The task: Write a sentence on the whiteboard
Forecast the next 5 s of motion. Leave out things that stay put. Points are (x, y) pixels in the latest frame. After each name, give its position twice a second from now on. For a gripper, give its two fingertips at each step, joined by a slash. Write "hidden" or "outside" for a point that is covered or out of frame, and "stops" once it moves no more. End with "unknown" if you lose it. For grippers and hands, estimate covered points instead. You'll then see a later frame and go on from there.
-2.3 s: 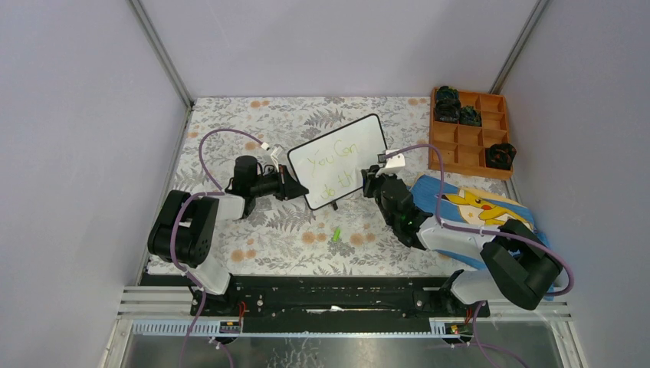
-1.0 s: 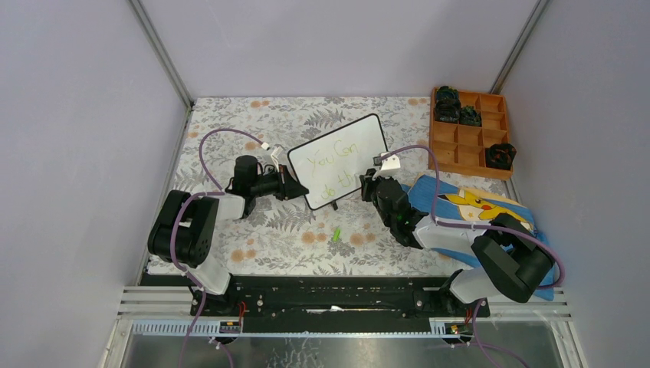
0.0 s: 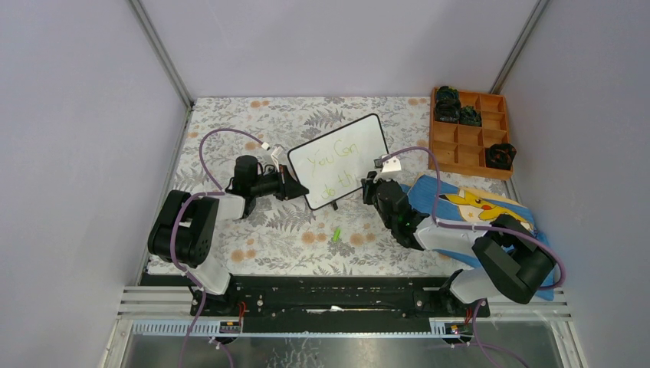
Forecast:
white marker pen: (365, 183) (368, 177) (371, 172) (369, 171) (367, 171) (367, 172) (370, 174) (371, 176) (368, 178) (373, 178) (389, 184)
robot's right gripper: (364, 179)/(367, 179) (367, 173)/(369, 173) (371, 168)/(373, 168) (369, 166)/(372, 166) (366, 167)/(369, 167) (366, 169)/(369, 169) (370, 172)/(373, 172) (371, 175)/(374, 175) (367, 177)/(369, 176) (371, 176)/(373, 176) (389, 179)/(392, 180)

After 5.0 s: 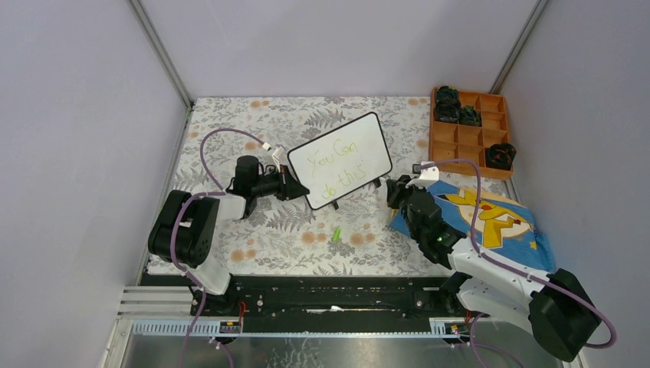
white marker pen: (390, 184) (386, 183) (383, 181) (384, 179) (383, 178) (382, 177) (382, 176) (383, 174) (386, 167) (388, 170) (391, 181)
robot's left gripper: (308, 188)/(309, 188) (308, 188)/(309, 188) (308, 188)/(309, 188) (308, 188)/(309, 188) (308, 188)/(309, 188) (308, 188)/(309, 188) (308, 187)/(309, 188) (308, 187)/(309, 187) (308, 187)/(309, 187) (306, 187)/(309, 188) (282, 183)/(296, 184)
robot's right gripper: (390, 180)/(392, 180) (385, 176)/(388, 176) (381, 177)/(383, 177) (385, 176)/(387, 177) (382, 172)/(384, 173) (383, 172)/(385, 173) (382, 171)/(384, 172) (382, 172)/(384, 172) (385, 168)/(387, 169) (385, 164)/(387, 165) (387, 178)/(389, 178)

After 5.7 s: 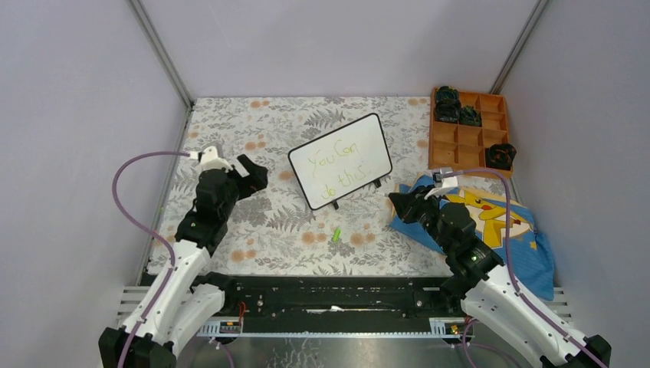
white marker pen: (394, 197) (400, 202) (406, 206) (409, 205) stops
robot's left gripper: (243, 178)/(267, 169) (301, 205)/(327, 214) (321, 223)/(344, 233) (330, 231)/(342, 238) (332, 229)/(340, 232) (334, 230)/(337, 231) (331, 232)/(333, 232) stops
robot's right gripper: (391, 194)/(393, 193) (401, 202)/(403, 202) (401, 203)/(404, 203) (407, 201)/(409, 201) (409, 204)/(412, 204) stops

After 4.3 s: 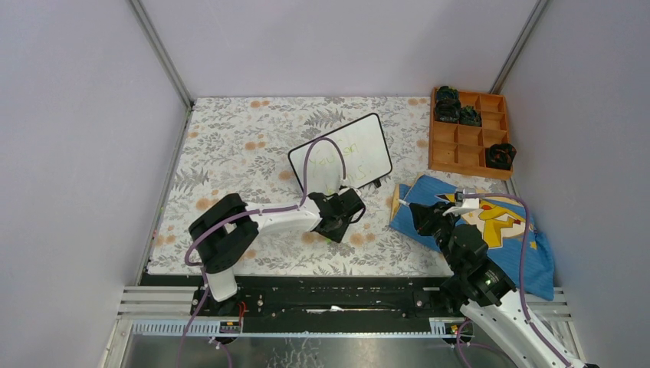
white marker pen: (413, 206) (413, 206) (413, 206) (412, 206) (383, 163) (328, 166) (315, 168) (307, 165) stops
green marker cap: hidden hidden hidden (330, 236) (301, 167) (280, 130) (273, 125) (273, 125) (273, 126) stops
robot's left gripper: (327, 232)/(335, 236) (328, 232)/(331, 233) (328, 230)/(333, 232) (328, 229)/(330, 229) (302, 162)/(303, 162) (276, 125)/(277, 124) (270, 121)/(269, 120) (271, 121)/(270, 120) (270, 123)/(269, 122) stops
robot's right gripper: (412, 204)/(414, 204) (412, 204)/(414, 204) (412, 204)/(414, 204) (410, 205)/(412, 205) (384, 161)/(387, 161) (326, 163)/(329, 160) (312, 165)/(315, 162) (305, 162)/(309, 159) (302, 161)/(306, 159) stops

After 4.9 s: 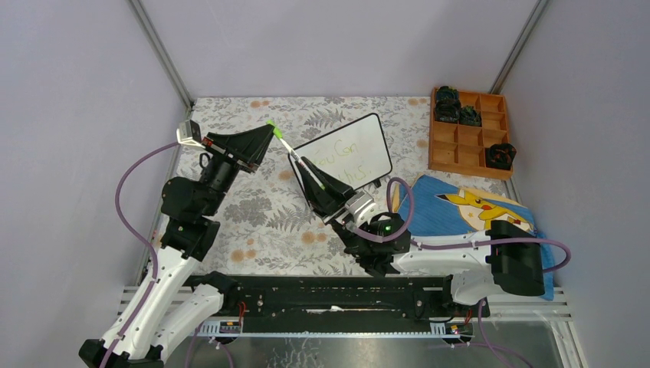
white marker pen: (304, 163) (298, 162) (292, 159) (291, 157) (293, 156) (293, 155) (291, 156) (295, 157) (314, 161) (322, 166) (322, 168)
green marker cap: (275, 129) (275, 130) (272, 128) (274, 126) (277, 125) (278, 124) (275, 126) (279, 130) (294, 135) (300, 143) (299, 147)
robot's left gripper: (272, 125)/(272, 125) (273, 127)/(273, 127) (272, 126)/(272, 126) (275, 124)/(274, 123) (280, 125)/(279, 124) (286, 130)/(286, 129) (296, 142)/(291, 138) (310, 157)/(304, 151) (294, 146)/(290, 142) (297, 137)/(298, 133) (299, 137)/(300, 135)
robot's right gripper: (298, 160)/(301, 157) (292, 156)/(295, 154) (285, 153)/(289, 151) (284, 149)/(288, 147) (287, 148)/(290, 146) (288, 146)/(292, 144) (286, 147)/(290, 145) (293, 151)/(297, 148) (311, 154)/(315, 152) (317, 161)/(321, 158) (314, 162)/(318, 159)

